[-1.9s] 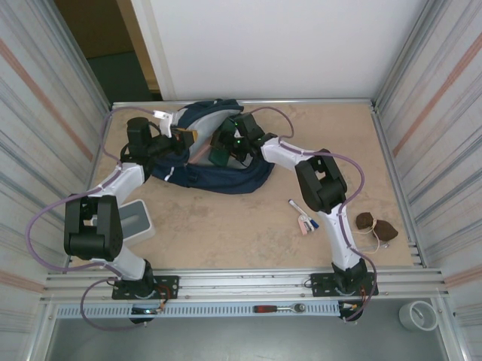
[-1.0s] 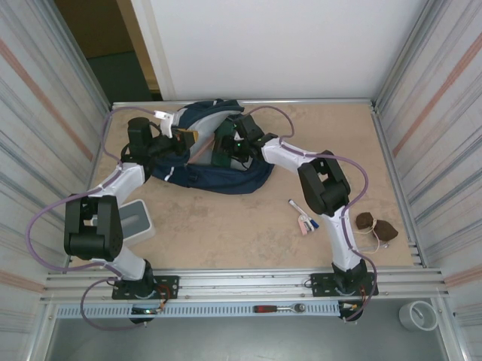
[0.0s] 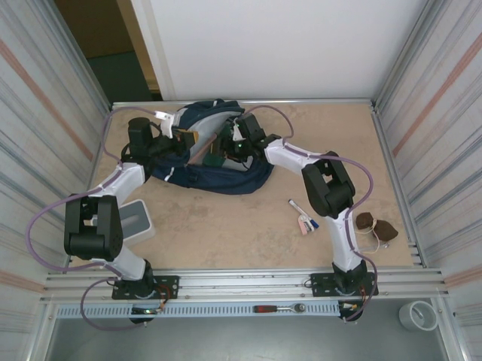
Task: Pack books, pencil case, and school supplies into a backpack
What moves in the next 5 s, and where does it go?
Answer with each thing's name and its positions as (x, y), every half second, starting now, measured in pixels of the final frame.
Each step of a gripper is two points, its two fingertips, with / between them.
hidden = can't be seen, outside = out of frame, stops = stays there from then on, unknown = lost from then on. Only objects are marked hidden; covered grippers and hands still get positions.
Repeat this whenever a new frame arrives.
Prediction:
navy blue backpack: (215, 150) (215, 150) (215, 150) (219, 153) (222, 153) (222, 153) (222, 153) (226, 152) (227, 152) (230, 152) (231, 152)
dark green pencil case: (221, 146) (222, 146) (222, 147) (229, 156) hidden hidden hidden hidden hidden hidden hidden
left gripper: (197, 134)/(197, 138) (200, 135)/(200, 139) (203, 137)/(203, 141) (227, 161)/(229, 170) (225, 170)/(231, 184) (206, 176)/(209, 190) (204, 184)/(205, 197) (209, 183)/(209, 191) (210, 181)/(210, 186) stops
right gripper: (212, 152)/(215, 137) (252, 152)/(255, 140) (255, 161)/(257, 151) (265, 146)/(266, 140) (270, 140)/(272, 133) (260, 154)/(261, 146) (259, 161)/(260, 153) (270, 153)/(270, 146) (264, 160)/(265, 150) (246, 177)/(245, 168) (239, 187)/(238, 178)

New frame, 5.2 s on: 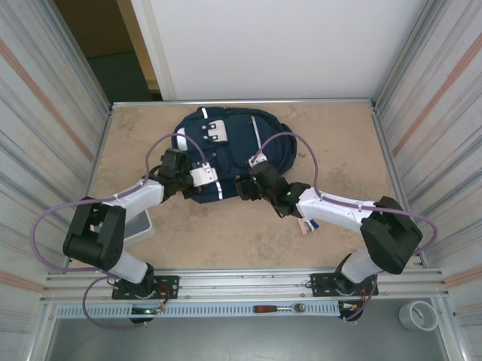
right gripper: (238, 190)/(236, 181) (233, 196)/(232, 189) (227, 187)/(227, 180) (222, 185)/(222, 178) (217, 183)/(218, 177) (223, 182)/(224, 176) (249, 183)/(248, 177) (253, 182)/(252, 176) (252, 183)/(252, 177) (257, 182)/(256, 176) (259, 184)/(258, 178)

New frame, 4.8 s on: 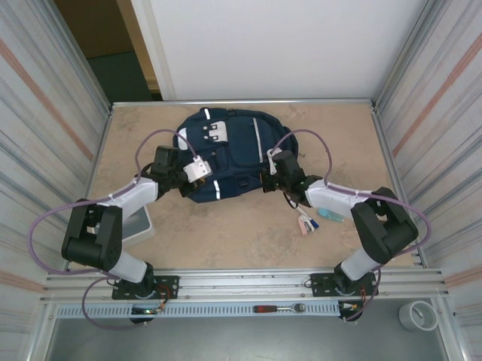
navy blue backpack: (232, 153) (232, 156) (231, 156) (224, 156) (221, 157) (217, 159) (217, 161) (215, 162) (215, 164) (214, 167) (211, 171)
left gripper: (205, 177)/(206, 181) (218, 173)/(219, 187) (237, 180)/(237, 189) (226, 177)/(226, 181) (229, 171)/(230, 186) (233, 169)/(235, 185) (222, 167)/(226, 185) (230, 172)/(233, 184) (226, 176)/(227, 181) (228, 171)/(231, 184) (231, 171)/(234, 184)
right gripper: (261, 182)/(261, 176) (255, 187)/(254, 181) (248, 187)/(248, 181) (261, 181)/(261, 175) (256, 182)/(255, 176) (252, 182)/(251, 176) (257, 177)/(256, 171) (252, 178)/(252, 172) (256, 174)/(256, 168) (254, 174)/(253, 168) (249, 178)/(248, 172)

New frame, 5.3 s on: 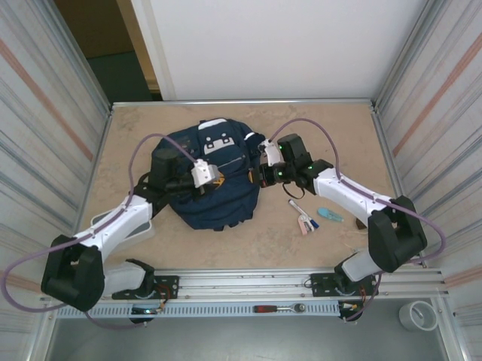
navy blue backpack: (210, 173) (210, 173) (207, 176) (209, 180) (214, 180) (228, 169) (241, 158) (239, 153) stops
left gripper: (222, 175)/(224, 180) (212, 165)/(218, 182) (227, 171)/(231, 190) (216, 180)/(219, 187) (217, 180)/(219, 187) (213, 172)/(213, 179) (209, 164)/(207, 172) (225, 164)/(223, 174) (236, 165)/(233, 175) (229, 162)/(226, 170) (222, 161)/(221, 165)
right gripper: (250, 179)/(249, 173) (250, 172)/(249, 166) (245, 175)/(244, 169) (249, 170)/(249, 165) (255, 166)/(255, 159) (262, 173)/(262, 166) (268, 180)/(270, 172) (260, 177)/(261, 169) (255, 178)/(255, 171) (258, 178)/(258, 172) (259, 178)/(259, 172)

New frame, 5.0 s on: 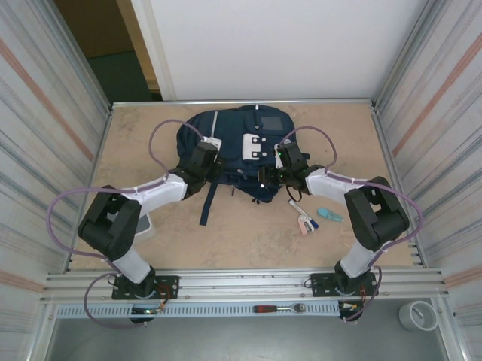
left gripper: (222, 161)/(221, 165) (218, 162)/(216, 167) (214, 163)/(212, 169) (210, 163)/(209, 170) (211, 164)/(210, 171) (212, 165)/(210, 172) (215, 165)/(212, 173) (218, 165)/(216, 172) (219, 164)/(216, 171) (210, 164)/(209, 171) (212, 166)/(210, 172)

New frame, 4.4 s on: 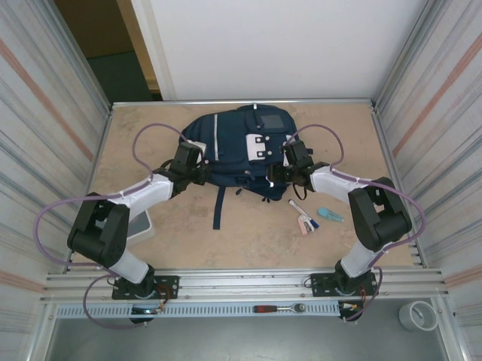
navy blue backpack: (242, 149) (242, 149) (242, 149) (243, 149) (246, 149) (250, 149) (249, 148) (248, 148) (252, 149) stops
left gripper: (210, 164)/(209, 171) (211, 166)/(210, 172) (213, 168)/(211, 173) (215, 167)/(213, 172) (218, 167)/(216, 173) (219, 169)/(218, 175) (217, 170)/(216, 175) (215, 170)/(213, 175) (209, 173)/(207, 180) (227, 174)/(224, 183) (237, 177)/(234, 186)
right gripper: (268, 176)/(268, 170) (268, 176)/(268, 170) (267, 177)/(268, 169) (270, 175)/(271, 167) (258, 181)/(259, 171) (237, 191)/(240, 182) (241, 188)/(243, 180) (244, 186)/(247, 179) (258, 185)/(260, 178) (267, 184)/(268, 178) (267, 184)/(268, 178)

